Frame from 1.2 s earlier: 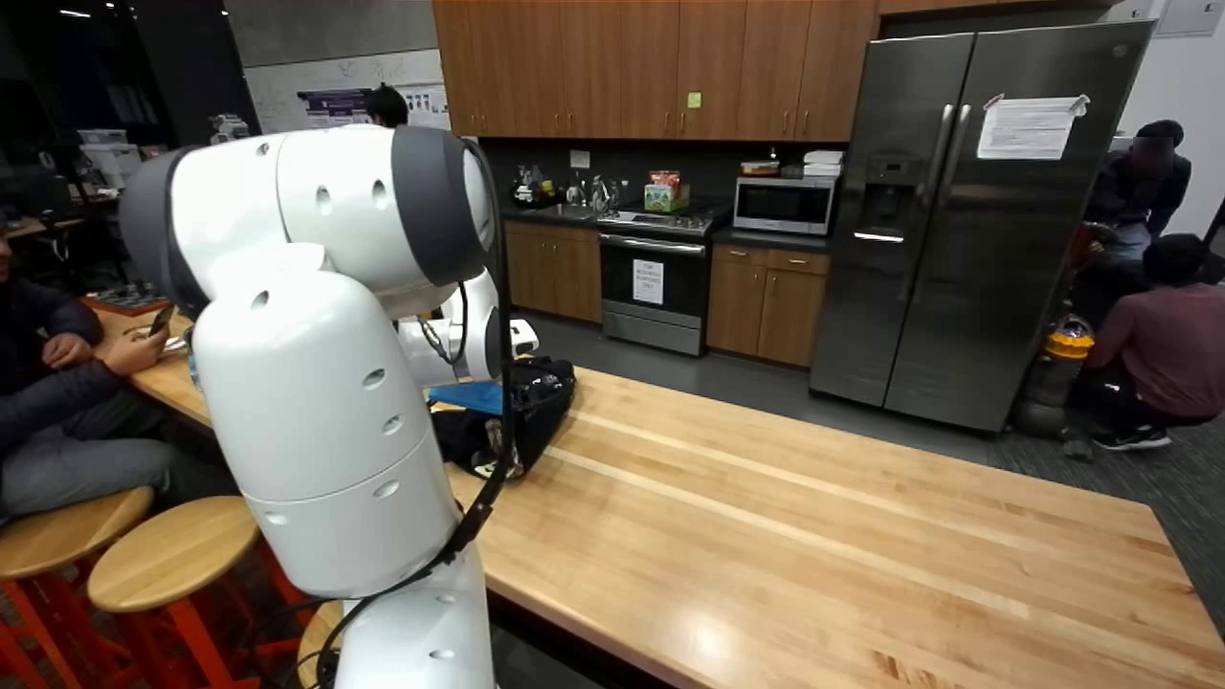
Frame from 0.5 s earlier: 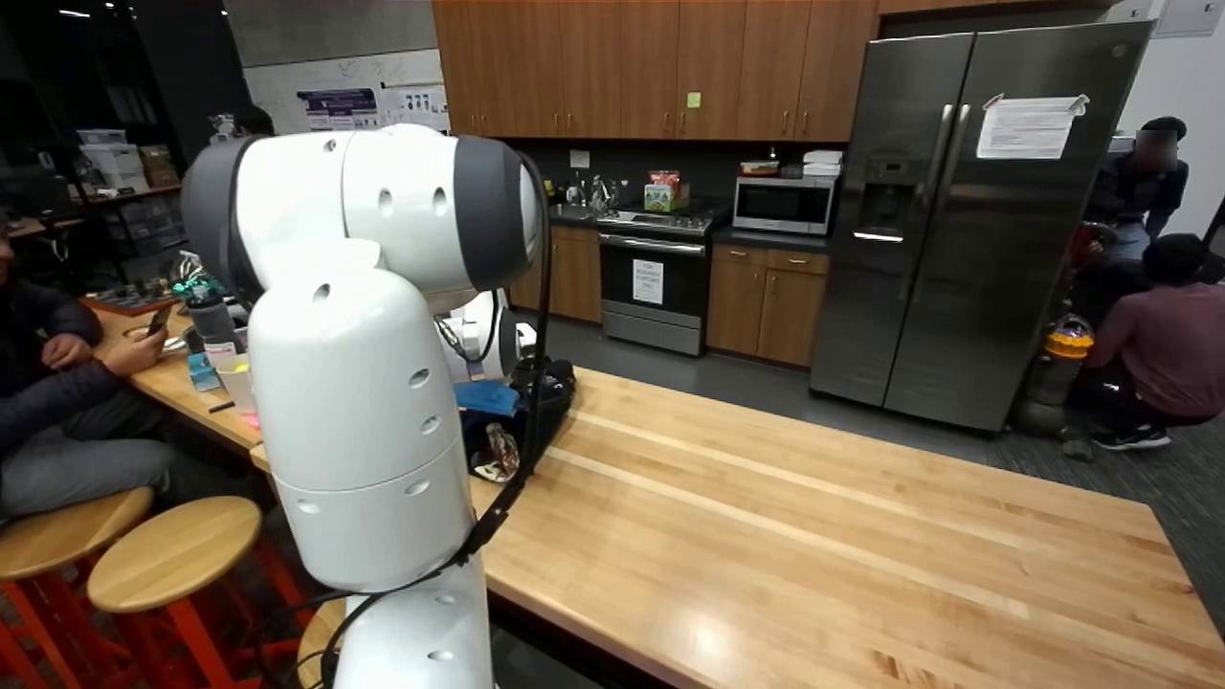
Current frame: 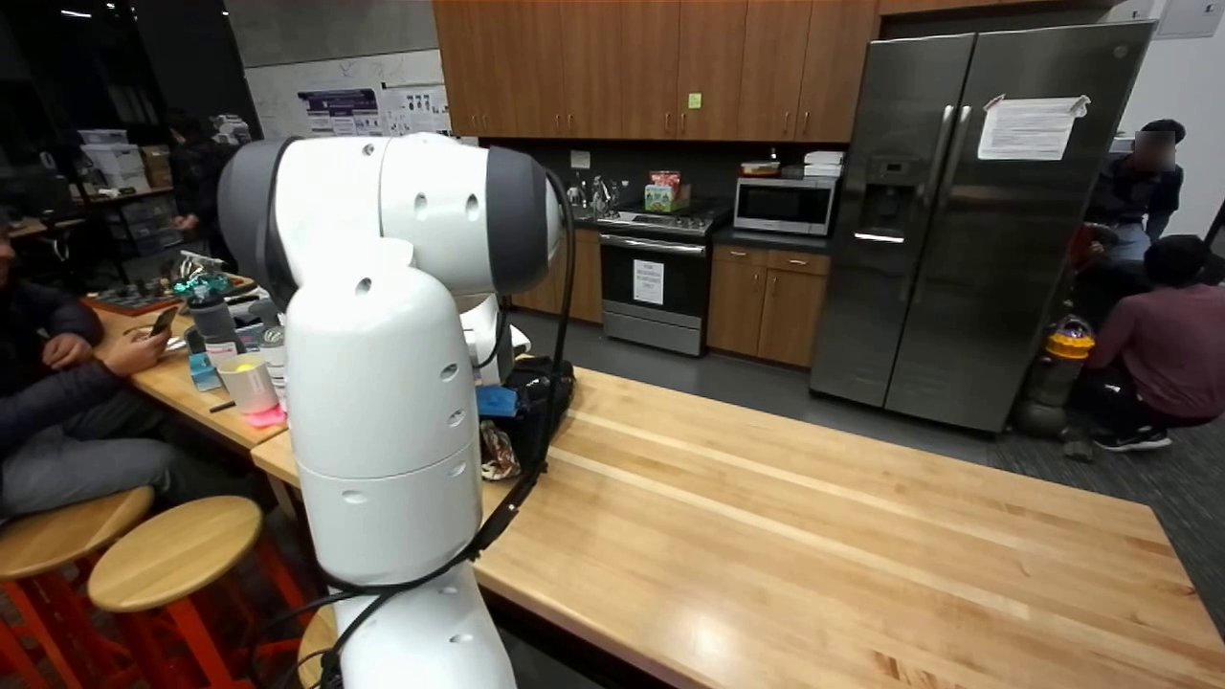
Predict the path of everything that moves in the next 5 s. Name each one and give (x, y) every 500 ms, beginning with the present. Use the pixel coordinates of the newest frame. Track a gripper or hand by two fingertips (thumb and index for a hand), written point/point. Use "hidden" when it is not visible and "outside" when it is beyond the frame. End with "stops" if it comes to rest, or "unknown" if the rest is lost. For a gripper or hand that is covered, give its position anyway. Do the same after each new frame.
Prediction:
black garment: (509, 415) (526, 411) (556, 405) (588, 402) stops
blue cloth: (488, 400) (507, 400) (528, 397) (540, 392) hidden hidden hidden hidden hidden hidden hidden
hand on the left: (67, 344)/(54, 364) (67, 344)/(54, 364) (67, 344)/(54, 364) (66, 343)/(53, 362) (53, 322)/(40, 333) (39, 300)/(28, 304) outside outside outside (38, 291)/(27, 295) (55, 327)/(42, 340)
gripper: (515, 425)/(472, 422) (540, 432)/(499, 430) (569, 430)/(533, 420) (590, 433)/(561, 416) (590, 422)/(562, 400) (581, 384)/(547, 361) (555, 360)/(514, 341) (507, 362)/(461, 353) (477, 392)/(430, 387) (462, 443)/(413, 441) (461, 442)/(412, 441)

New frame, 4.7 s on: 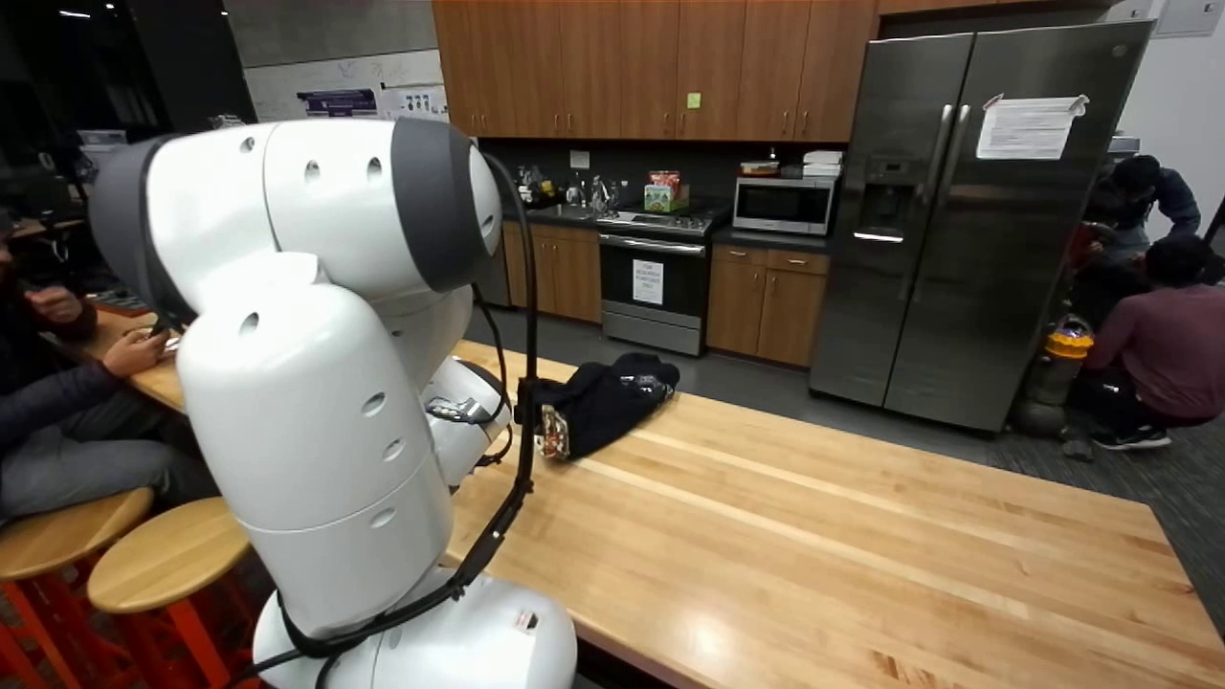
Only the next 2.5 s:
hand on the left: (38, 291)/(27, 295) (63, 345)/(50, 363) (66, 347)/(53, 367) (67, 346)/(53, 366) outside outside
gripper: (462, 443)/(413, 442) (461, 442)/(412, 441) (461, 442)/(412, 441) (451, 419)/(400, 419) (416, 369)/(361, 375) (403, 342)/(347, 352)

